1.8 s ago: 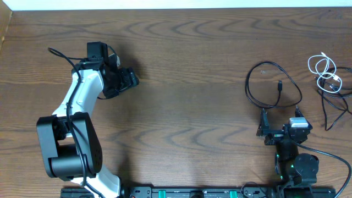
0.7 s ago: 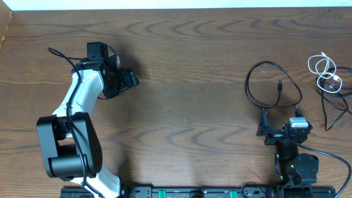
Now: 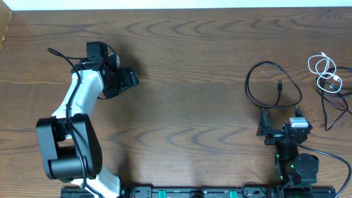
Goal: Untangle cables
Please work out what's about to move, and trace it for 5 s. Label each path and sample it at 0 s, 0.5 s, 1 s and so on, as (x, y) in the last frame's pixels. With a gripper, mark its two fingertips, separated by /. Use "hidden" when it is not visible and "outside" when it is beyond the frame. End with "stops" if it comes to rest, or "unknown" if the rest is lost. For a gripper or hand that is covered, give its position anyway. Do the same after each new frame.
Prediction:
robot's left gripper: (120, 88)/(138, 80) (112, 74)/(132, 66) (110, 82)/(130, 74) (114, 57)/(136, 56) (129, 78)/(149, 80) (127, 97)/(147, 99) (121, 111)/(142, 112) (120, 115)/(141, 116) (116, 119)/(138, 120) (109, 111)/(133, 113) (108, 111)/(132, 113)

